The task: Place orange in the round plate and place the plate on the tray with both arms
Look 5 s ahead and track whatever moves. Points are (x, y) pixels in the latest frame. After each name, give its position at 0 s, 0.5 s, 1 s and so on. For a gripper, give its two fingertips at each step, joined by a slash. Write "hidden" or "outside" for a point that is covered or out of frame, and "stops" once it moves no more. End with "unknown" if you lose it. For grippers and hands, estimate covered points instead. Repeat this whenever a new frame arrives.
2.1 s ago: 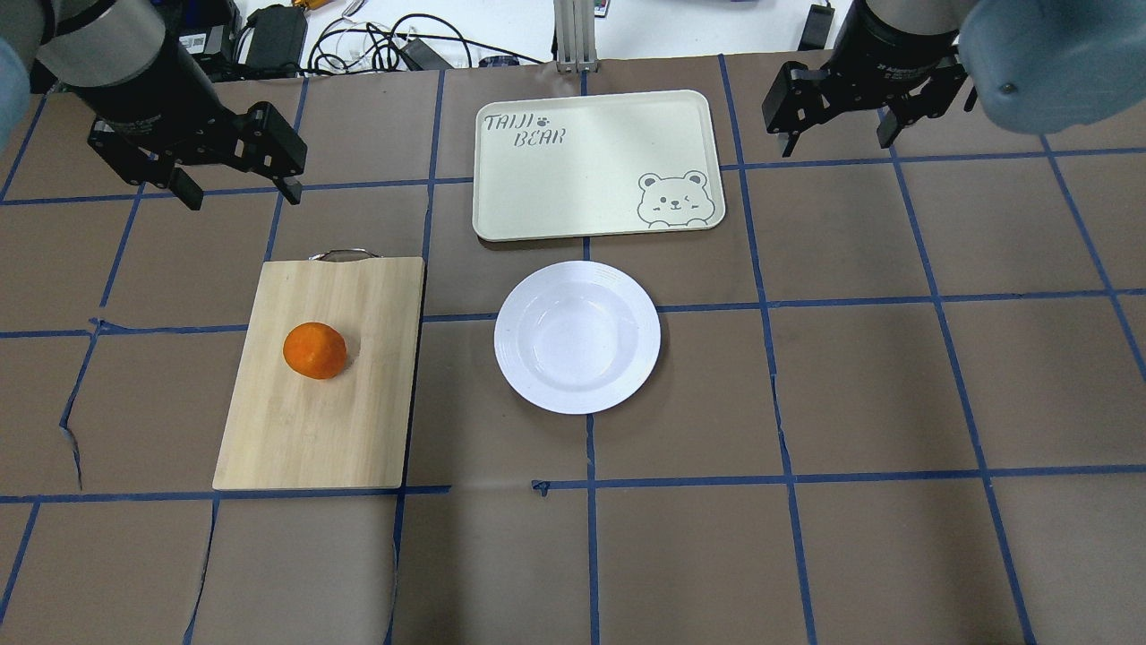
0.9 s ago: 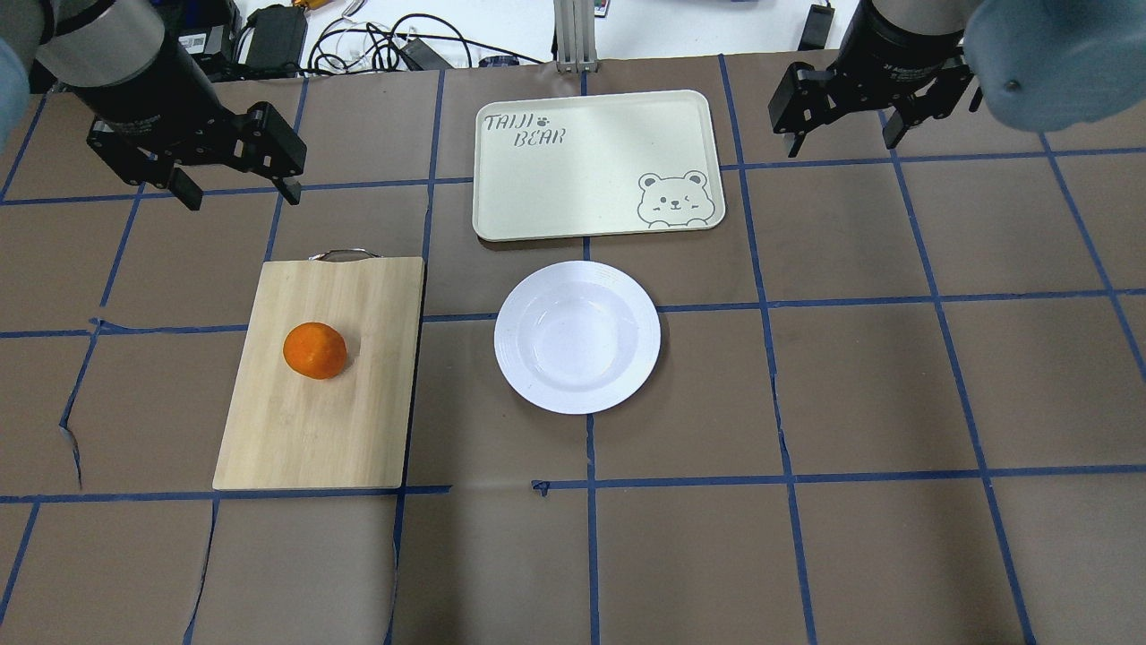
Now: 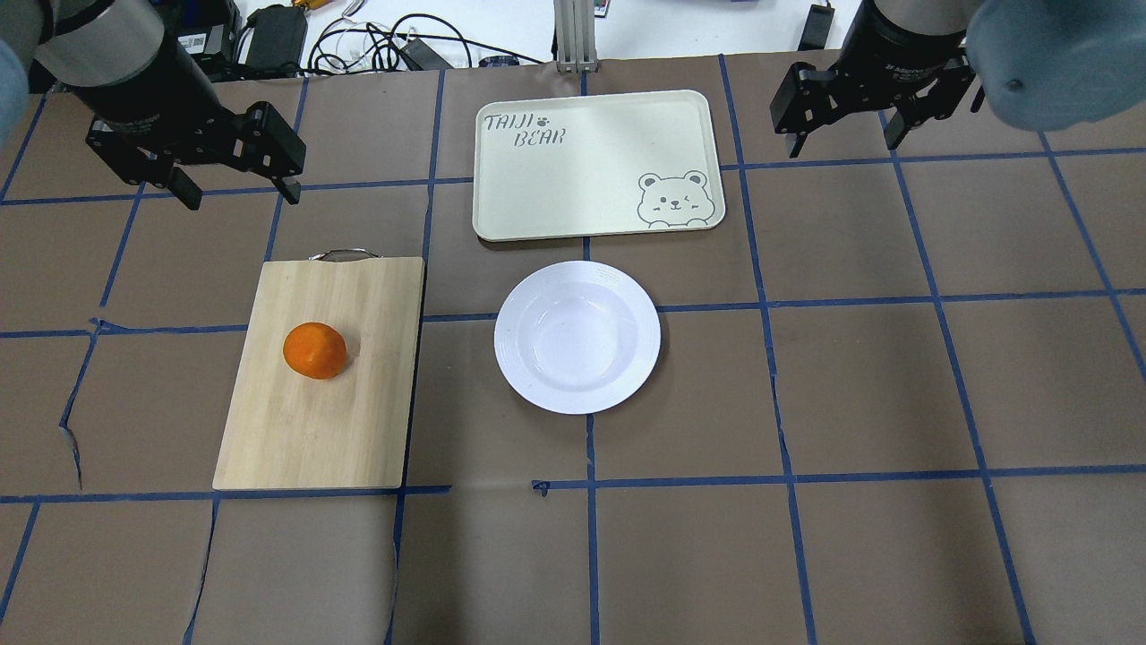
orange: (315, 349) (315, 349) (315, 349) (315, 349) (315, 349) (315, 349) (314, 351) (312, 353) (315, 327) (323, 282) (396, 272)
robot's left gripper: (201, 202)/(292, 196) (197, 211)/(288, 204) (188, 239)/(274, 228) (185, 315)/(261, 298) (225, 351)/(294, 331) (262, 347)/(324, 322) (273, 352)/(333, 328) (281, 360)/(339, 336) (291, 358)/(336, 339) (294, 301)/(341, 282) (395, 241)/(439, 215)
robot's right gripper: (795, 150)/(885, 143) (794, 156)/(884, 150) (795, 157)/(884, 150) (794, 161)/(883, 155) (794, 164)/(883, 157) (794, 164)/(883, 158) (793, 169)/(882, 163) stops

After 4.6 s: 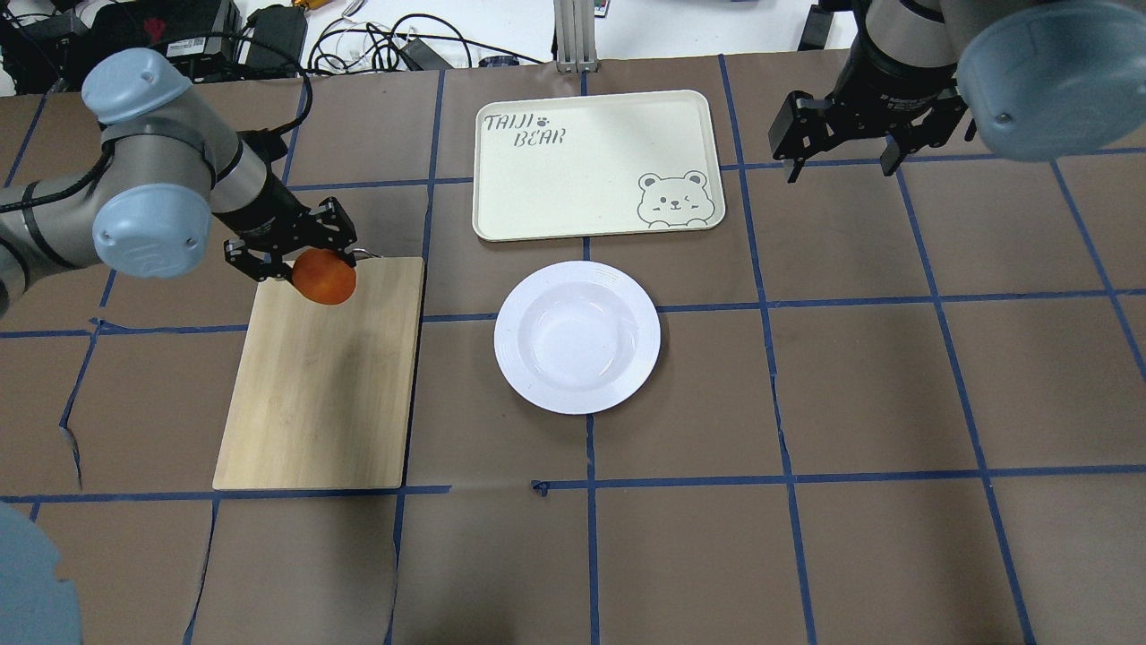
orange: (324, 276) (408, 272) (491, 268) (547, 273) (561, 294) (550, 319) (549, 335) (560, 344) (555, 340) stops
robot's left gripper: (301, 288)/(348, 268) (413, 240)/(457, 215) (497, 263)/(540, 236) (532, 288)/(574, 262) (545, 318)/(597, 288) (514, 267)/(572, 235) (414, 202)/(478, 173) (314, 181)/(386, 155) (268, 204)/(346, 179) (265, 233)/(347, 215) (262, 239)/(344, 222)
robot's right gripper: (793, 174)/(881, 168) (793, 174)/(882, 168) (793, 175)/(882, 169) (794, 176)/(882, 170) (794, 177)/(880, 174) (758, 217)/(835, 223) (682, 291)/(745, 308) (618, 332)/(678, 348) (608, 341)/(665, 357) (608, 341)/(651, 355) (620, 340)/(634, 346)

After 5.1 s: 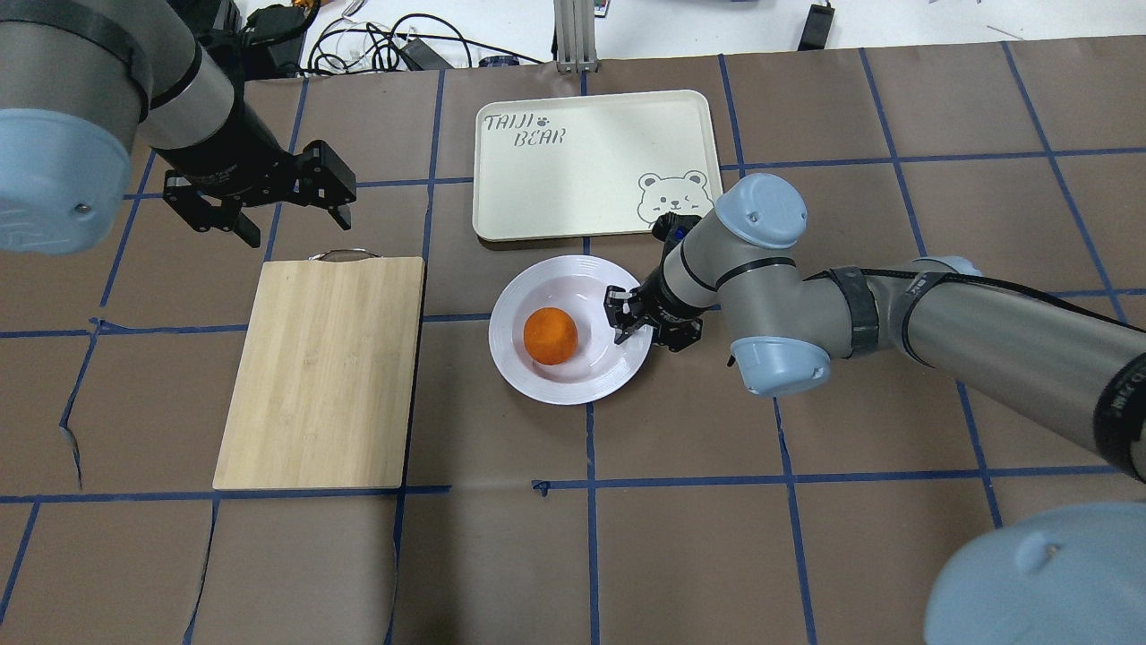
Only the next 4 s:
orange: (550, 335) (551, 304) (556, 235) (560, 161) (566, 130) (574, 131) stops
white round plate: (571, 330) (579, 298) (585, 233) (590, 161) (595, 136) (599, 144) stops
robot's left gripper: (261, 240)/(344, 222) (259, 240)/(342, 223) (250, 237)/(335, 221) (239, 237)/(325, 222) (229, 232)/(317, 219) (241, 231)/(329, 220) stops
robot's right gripper: (620, 337)/(634, 342) (625, 305)/(629, 306) (642, 235)/(645, 237) (640, 163)/(642, 165) (639, 137)/(642, 139) (647, 147)/(652, 150) (683, 97)/(728, 124) (739, 74)/(814, 90) (785, 136)/(880, 133)

